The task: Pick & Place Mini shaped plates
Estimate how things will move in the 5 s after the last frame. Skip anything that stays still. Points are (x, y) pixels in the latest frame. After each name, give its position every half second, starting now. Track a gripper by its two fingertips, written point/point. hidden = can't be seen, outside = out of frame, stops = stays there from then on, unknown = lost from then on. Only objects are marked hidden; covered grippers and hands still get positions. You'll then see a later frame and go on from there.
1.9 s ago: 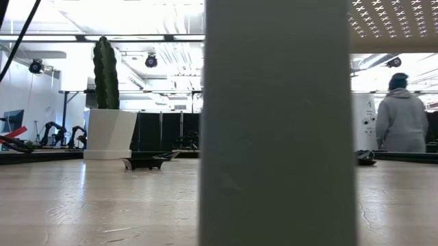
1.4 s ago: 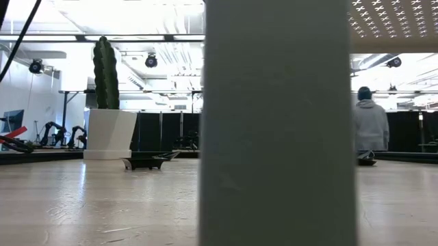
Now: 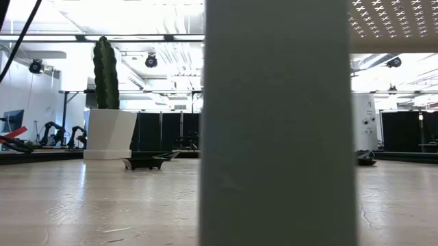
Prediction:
left gripper: outside outside outside outside outside outside outside outside outside (192, 10)/(198, 8) (166, 53)/(173, 52)

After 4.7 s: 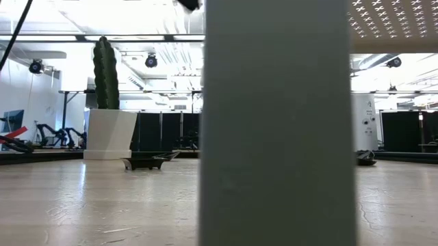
left gripper: (192, 10)/(198, 8) (149, 82)/(157, 82) (145, 122)/(152, 119) (158, 119)/(167, 116) (156, 120)/(166, 118) (155, 121)/(165, 118) (139, 132)/(148, 132) (127, 149)/(135, 153) (128, 153)/(135, 160) stops

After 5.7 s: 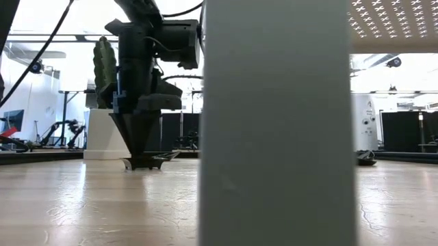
small black footed plate: (143, 163) (142, 163) (144, 162) (158, 135) (178, 51) (191, 14) hidden hidden hidden hidden hidden
left gripper: (132, 154)/(138, 161) (136, 160)/(140, 167) (137, 158)/(141, 164) (152, 131)/(154, 135) (172, 46)/(173, 51) (190, 9)/(191, 13) outside outside outside outside outside

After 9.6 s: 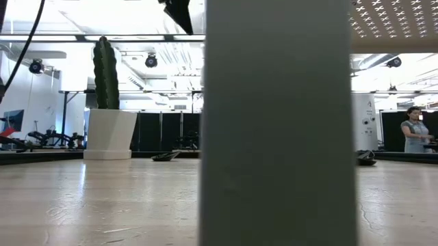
left gripper: (190, 34)/(192, 33) (188, 42)/(191, 41) (186, 46)/(189, 45) (186, 46)/(188, 46) (186, 46)/(188, 46) (187, 46)/(189, 46) (187, 46)/(189, 46) (187, 47)/(189, 46) (188, 47)/(190, 46) (192, 45)/(194, 44) (193, 44)/(196, 43)
right gripper: outside outside outside outside (323, 124)/(330, 124) (318, 132)/(325, 132) (315, 136)/(322, 136) (316, 130)/(323, 130) outside outside outside

